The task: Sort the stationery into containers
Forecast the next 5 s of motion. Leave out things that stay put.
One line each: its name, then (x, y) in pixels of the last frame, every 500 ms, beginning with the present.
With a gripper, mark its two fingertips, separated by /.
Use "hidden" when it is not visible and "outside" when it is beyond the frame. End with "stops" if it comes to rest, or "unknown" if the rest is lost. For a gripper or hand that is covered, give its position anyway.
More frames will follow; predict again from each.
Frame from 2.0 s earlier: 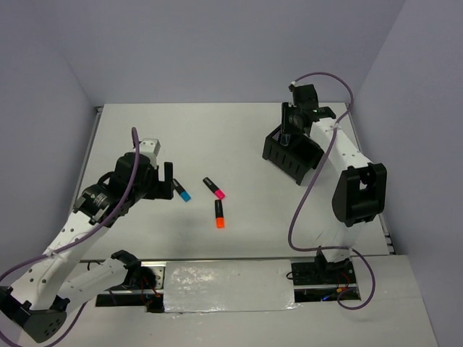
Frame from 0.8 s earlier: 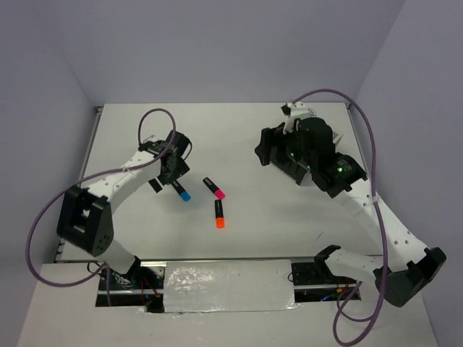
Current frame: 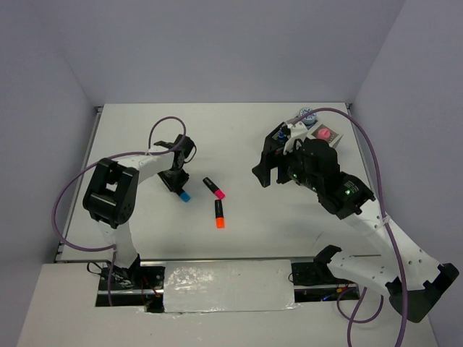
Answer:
blue highlighter: (181, 191) (183, 197) (203, 193) (212, 187) (214, 186) (215, 183) (263, 159) (302, 152) (305, 158) hidden hidden
robot's left gripper: (173, 191)/(180, 186) (175, 195)/(181, 189) (198, 189)/(203, 182) (206, 186)/(212, 178) (208, 183)/(213, 176) (205, 186)/(218, 168) (177, 160)/(195, 140) (179, 189)/(205, 185) (188, 198)/(213, 197) (199, 205)/(224, 207) (207, 209)/(227, 208)
robot's right gripper: (253, 168)/(276, 158) (241, 183)/(261, 174) (224, 189)/(237, 182) (214, 192)/(226, 186) (216, 191)/(220, 190) (216, 187)/(219, 186) (262, 166)/(266, 166) (308, 153)/(312, 154) (298, 157)/(319, 159) (290, 147)/(317, 148) (271, 176)/(295, 172)

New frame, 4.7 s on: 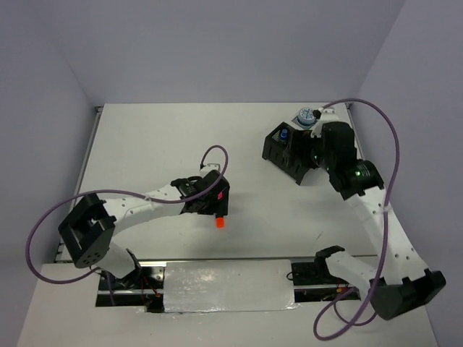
orange highlighter: (219, 214) (219, 214) (217, 213) (220, 205) (227, 192) (227, 187) (242, 174) (298, 142) (306, 150) stops
robot's left gripper: (200, 209)/(224, 210) (208, 208)/(227, 208) (212, 209)/(220, 208) (216, 193)/(223, 189) (220, 184)/(226, 178) (220, 181)/(226, 175) (210, 183)/(226, 166) (183, 171)/(205, 155) (180, 186)/(206, 178) (184, 189)/(209, 182) (192, 188)/(216, 179)
robot's right gripper: (284, 152)/(311, 151) (271, 177)/(295, 173) (272, 175)/(296, 171) (251, 198)/(266, 192) (233, 203)/(243, 191) (225, 196)/(231, 191) (228, 186)/(231, 184) (297, 150)/(301, 151) (306, 153)/(310, 154) (294, 154)/(318, 155) (274, 156)/(299, 153)

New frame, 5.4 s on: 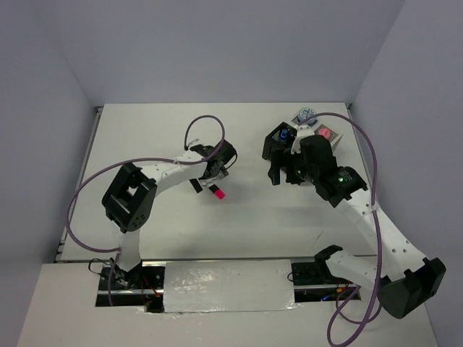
pink highlighter: (214, 188) (212, 194) (216, 203) (224, 201) (225, 200) (226, 199) hidden (307, 153) (311, 155) (307, 157) hidden
robot's left gripper: (199, 188)/(217, 177) (204, 187)/(208, 185) (213, 196)/(219, 192) (217, 193)/(223, 188) (217, 191)/(223, 186) (211, 194)/(227, 181) (173, 171)/(197, 158) (154, 192)/(181, 193) (158, 194)/(185, 198) (158, 194)/(185, 198) (138, 191)/(166, 188)
robot's right gripper: (269, 172)/(294, 168) (266, 174)/(290, 169) (240, 202)/(255, 197) (225, 201)/(236, 197) (223, 200)/(231, 198) (223, 201)/(226, 201) (277, 157)/(281, 158) (304, 156)/(308, 156) (307, 159)/(311, 159) (299, 159)/(322, 161) (293, 151)/(319, 151)

